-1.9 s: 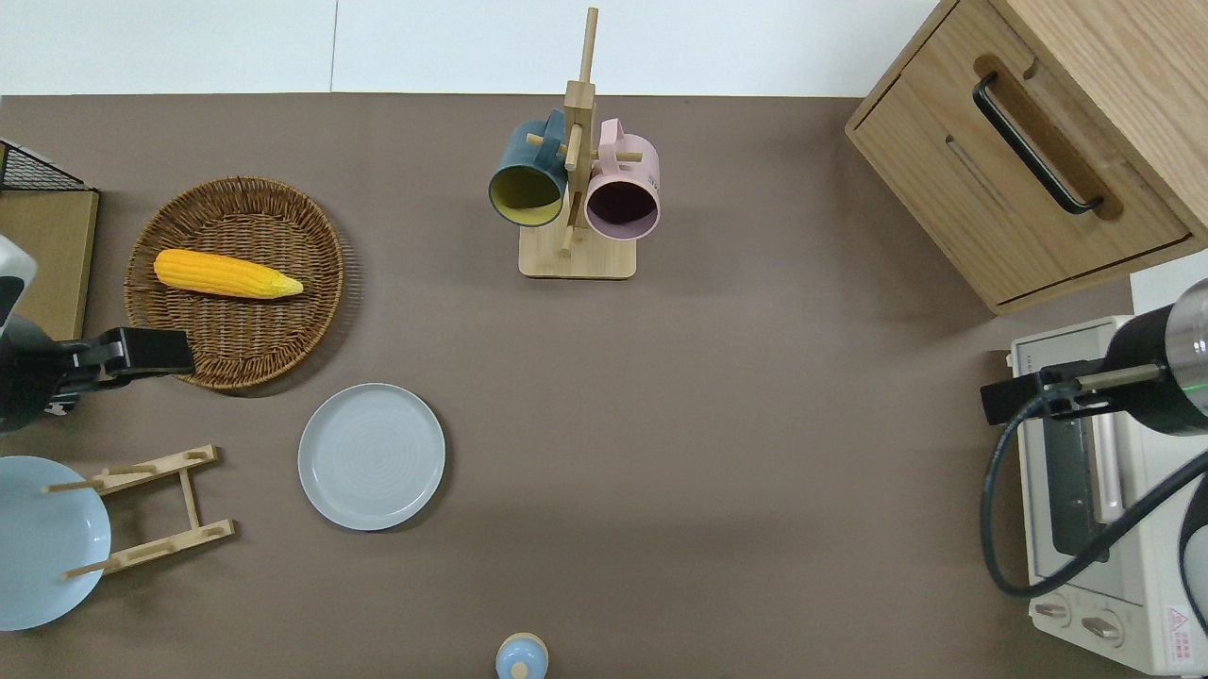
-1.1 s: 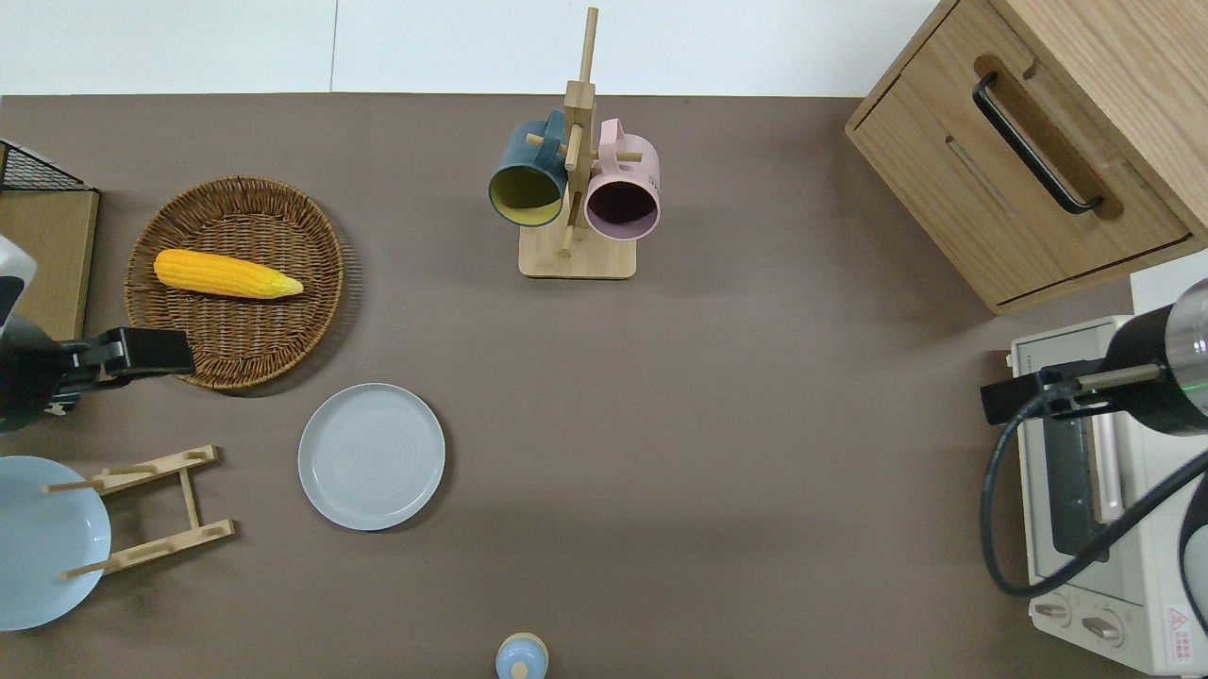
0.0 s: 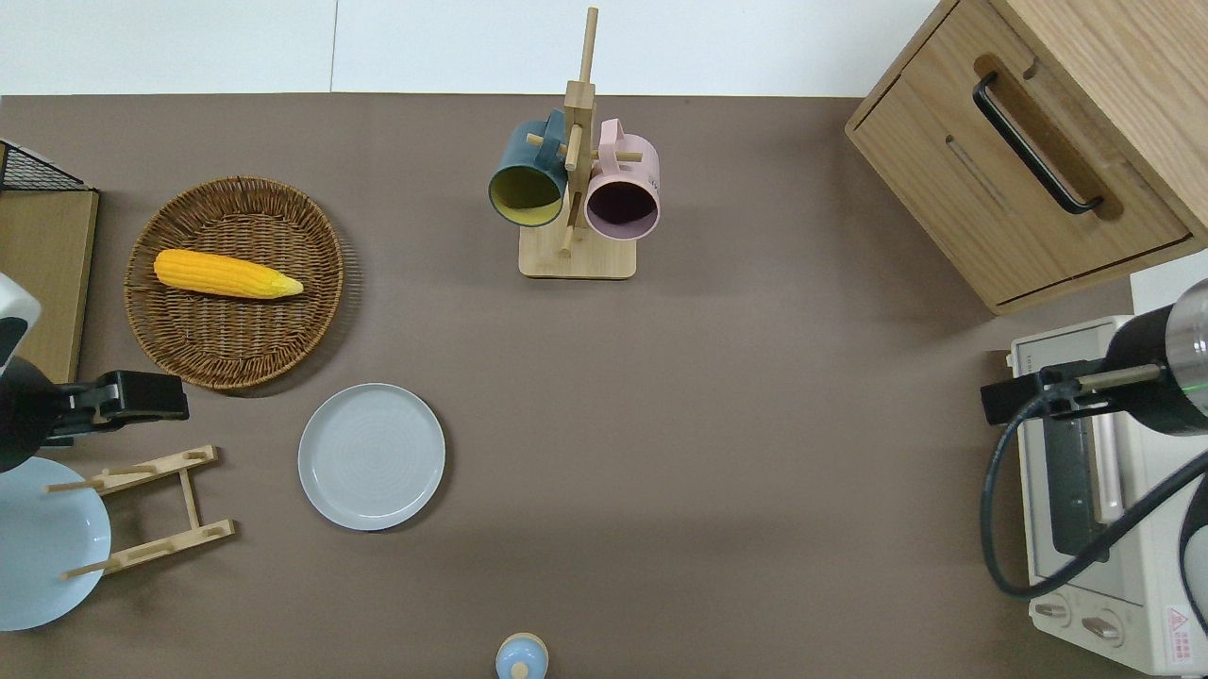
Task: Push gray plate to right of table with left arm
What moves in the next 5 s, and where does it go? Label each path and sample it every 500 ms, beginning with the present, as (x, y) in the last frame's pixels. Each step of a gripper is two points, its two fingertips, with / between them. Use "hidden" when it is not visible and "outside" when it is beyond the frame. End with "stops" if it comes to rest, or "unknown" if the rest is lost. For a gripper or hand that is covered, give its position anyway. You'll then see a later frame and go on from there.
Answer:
gray plate: (372, 456) (372, 456) (372, 456) (372, 456) (372, 456) (372, 456) (372, 456) (382, 458) (435, 465) (485, 472) (525, 475)
left gripper: (183, 389)/(185, 404) (192, 396)/(194, 411) (270, 396)/(270, 409) (292, 416)/(292, 428) (314, 435)/(314, 447) (339, 460)/(339, 471) (341, 465)/(341, 476) (345, 464)/(345, 474) (398, 466)/(399, 476) (447, 469)/(449, 478) (486, 474)/(489, 483)

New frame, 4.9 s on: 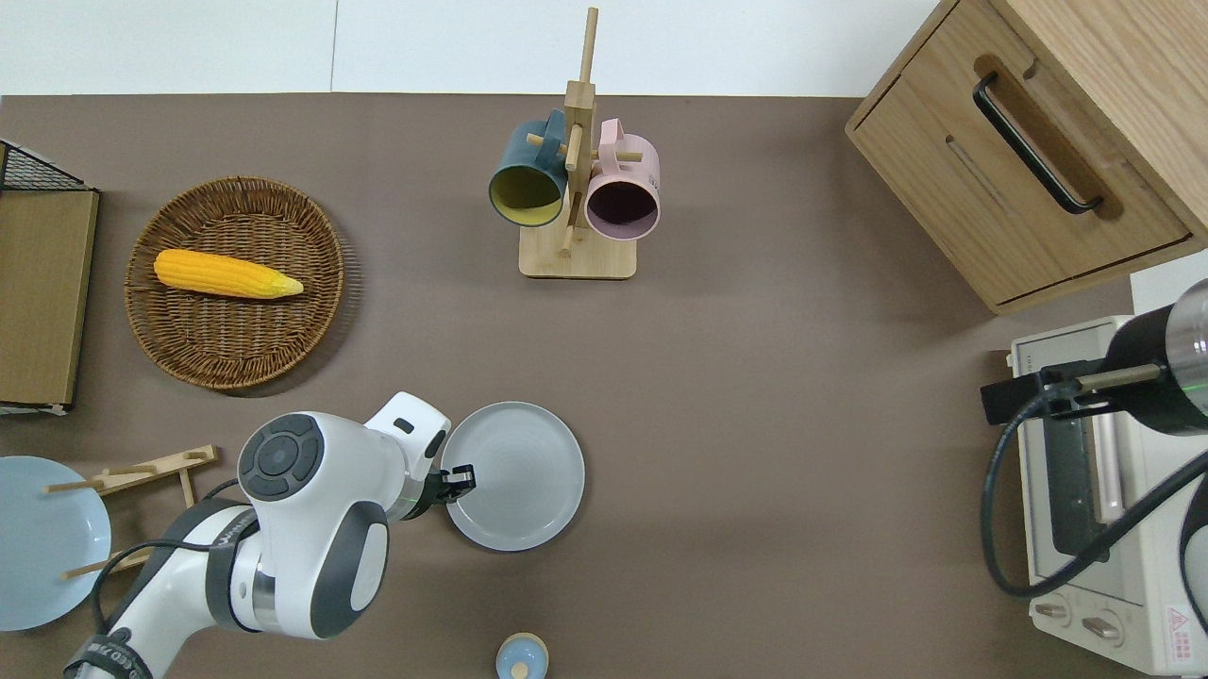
gray plate: (511, 475) (563, 473) (610, 469) (638, 470) (672, 470) (702, 468) stops
left gripper: (472, 473)/(474, 483) (526, 475)/(529, 484) (576, 475)/(580, 485) (606, 476)/(610, 486) (641, 477)/(644, 487) (661, 472)/(665, 482) (629, 457)/(632, 468) (597, 443)/(599, 454) (500, 404)/(502, 417) (374, 397)/(375, 412) (322, 403)/(322, 418)

